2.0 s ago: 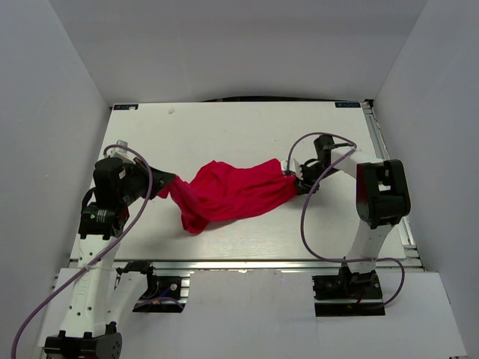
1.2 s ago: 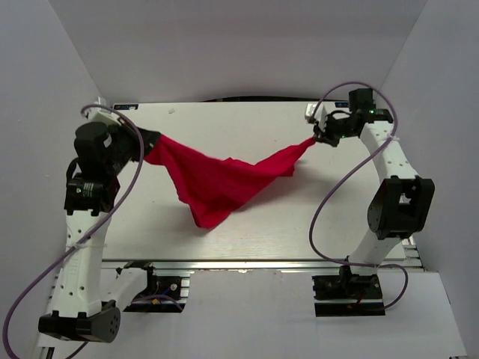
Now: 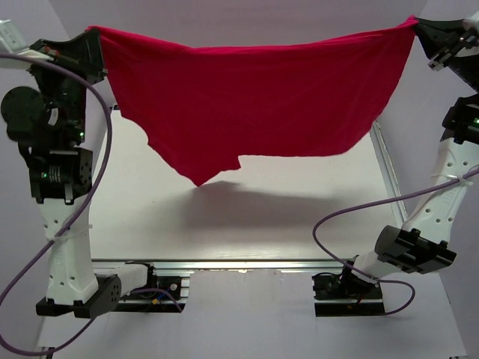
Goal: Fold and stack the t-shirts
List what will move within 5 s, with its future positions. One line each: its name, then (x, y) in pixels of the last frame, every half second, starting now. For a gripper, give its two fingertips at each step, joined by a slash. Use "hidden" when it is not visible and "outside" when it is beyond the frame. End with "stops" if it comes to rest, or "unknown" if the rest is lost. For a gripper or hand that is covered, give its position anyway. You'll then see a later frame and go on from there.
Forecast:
red t-shirt: (244, 99) (220, 120) (230, 162) (237, 171) (243, 171) (245, 168) (245, 170) (246, 172) (247, 174) stops
robot's left gripper: (91, 27)/(91, 27) (46, 20)/(46, 20) (127, 52)/(127, 52) (170, 101)/(170, 101) (178, 100)/(178, 100) (180, 100)/(180, 100) (182, 110)/(182, 110) (182, 110)/(182, 110) (186, 127)/(186, 127) (185, 133)/(185, 133) (183, 136)/(183, 136)
robot's right gripper: (413, 17)/(413, 17) (411, 26)/(411, 26) (355, 75)/(355, 75) (318, 111)/(318, 111) (320, 109)/(320, 109) (323, 113)/(323, 113) (321, 113)/(321, 113) (321, 114)/(321, 114) (321, 113)/(321, 113) (324, 115)/(324, 115) (325, 119)/(325, 119)

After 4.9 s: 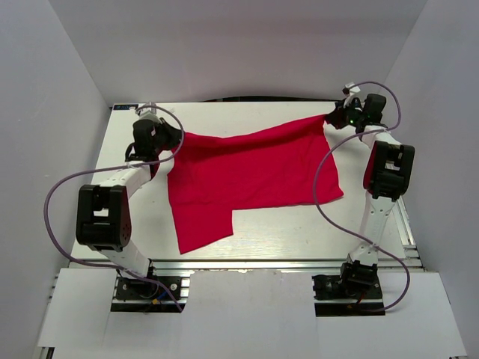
red t-shirt: (248, 175) (248, 177) (248, 177) (248, 177) (248, 177) (248, 177) (248, 177) (252, 175) (257, 171) stops
robot's left gripper: (182, 132)/(182, 132) (184, 140)/(184, 140) (184, 144)/(184, 144) (184, 143)/(184, 143) (184, 141)/(184, 141) (181, 142)/(181, 142) (178, 142)/(178, 142) stops
robot's right gripper: (325, 117)/(325, 117) (325, 124)/(325, 124) (325, 128)/(325, 128) (325, 128)/(325, 128) (320, 136)/(320, 136) (324, 141)/(324, 141) (330, 126)/(330, 126) (334, 115)/(334, 115) (330, 100)/(330, 100) (329, 117)/(329, 117) (328, 127)/(328, 127)

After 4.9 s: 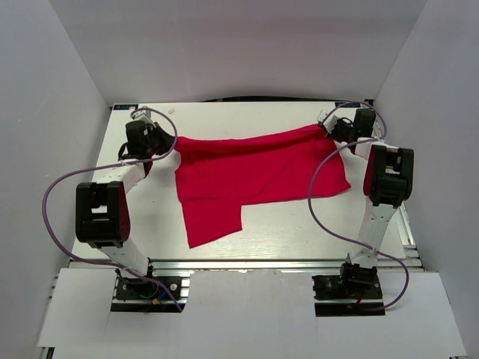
robot's left gripper: (176, 139)/(176, 139) (180, 146)/(180, 146) (183, 156)/(183, 156) (178, 165)/(190, 159) (175, 142)/(175, 142) (189, 156)/(189, 156) (191, 171)/(191, 171) (180, 142)/(187, 137) (177, 180)/(184, 174) (182, 211)/(188, 205) (184, 220)/(192, 213)
robot's right gripper: (328, 128)/(328, 128) (329, 127)/(329, 127) (329, 129)/(329, 129) (332, 143)/(338, 134) (335, 114)/(335, 114) (320, 134)/(320, 134) (325, 135)/(325, 135) (328, 123)/(330, 121) (326, 157)/(328, 151) (329, 168)/(332, 162) (330, 168)/(333, 162)

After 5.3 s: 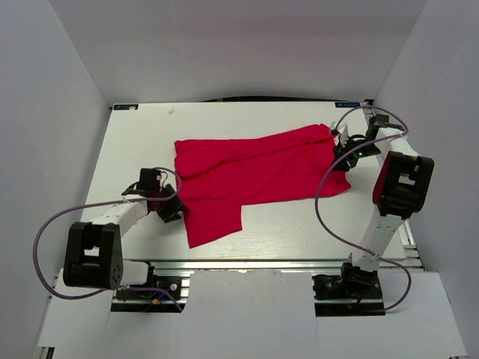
red t-shirt: (257, 174) (257, 174) (257, 174) (257, 174) (257, 174) (256, 174) (258, 164) (258, 156) (257, 153) stops
robot's left gripper: (180, 217)/(188, 210) (189, 215)/(192, 213) (190, 215)/(190, 215) (190, 216)/(190, 216) (190, 216)/(190, 216) (190, 215)/(190, 215) (190, 191)/(190, 191) (185, 157)/(185, 157) (182, 144)/(182, 144) stops
robot's right gripper: (330, 169)/(333, 163) (332, 170)/(335, 164) (333, 186)/(335, 178) (345, 192)/(345, 180) (345, 193)/(344, 184) (343, 193)/(343, 188) (346, 183)/(346, 183) (342, 145)/(342, 145) (334, 131)/(334, 131) stops

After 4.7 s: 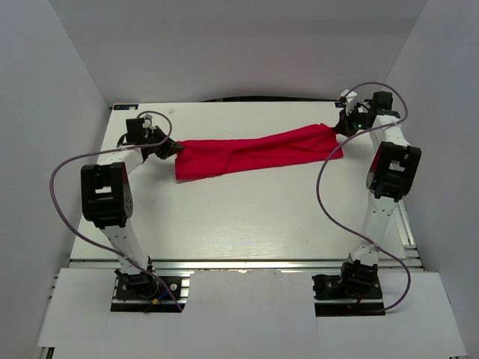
robot's left gripper: (183, 147)/(183, 147) (183, 147)/(183, 147) (182, 142)/(182, 142) (183, 147)/(183, 147) (181, 146)/(181, 146) (171, 142)/(178, 132) (166, 147)/(175, 139) (169, 161)/(183, 149) (176, 161)/(188, 151) (187, 161)/(188, 160) (187, 154)/(187, 154)
robot's right gripper: (334, 130)/(334, 130) (332, 130)/(332, 130) (334, 130)/(334, 130) (330, 130)/(330, 130) (328, 130)/(333, 127) (336, 118)/(342, 114) (320, 130)/(320, 129) (319, 142)/(319, 142) (323, 137)/(323, 137) (323, 141)/(324, 141) (329, 140)/(330, 139)

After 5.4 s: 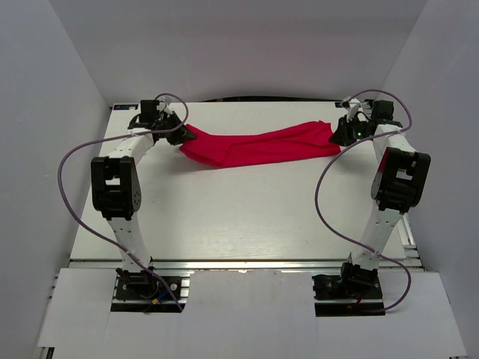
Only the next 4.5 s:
red t-shirt: (261, 146) (269, 143) (276, 145) (279, 145) (279, 146) (280, 147) (282, 147) stops
robot's left gripper: (195, 138)/(195, 138) (225, 122)/(225, 122) (243, 138)/(243, 138) (252, 140)/(252, 140) (254, 147)/(255, 147) (255, 146)/(255, 146) (258, 139)/(259, 139) (265, 146)/(265, 146) (264, 138)/(278, 125) (239, 129)/(255, 118)
robot's right gripper: (329, 140)/(330, 140) (330, 141)/(331, 141) (331, 145)/(331, 145) (330, 146)/(331, 146) (330, 146)/(331, 146) (330, 147)/(330, 147) (330, 147)/(330, 147) (329, 150)/(330, 149) (329, 150)/(329, 149) (306, 148)/(306, 148)

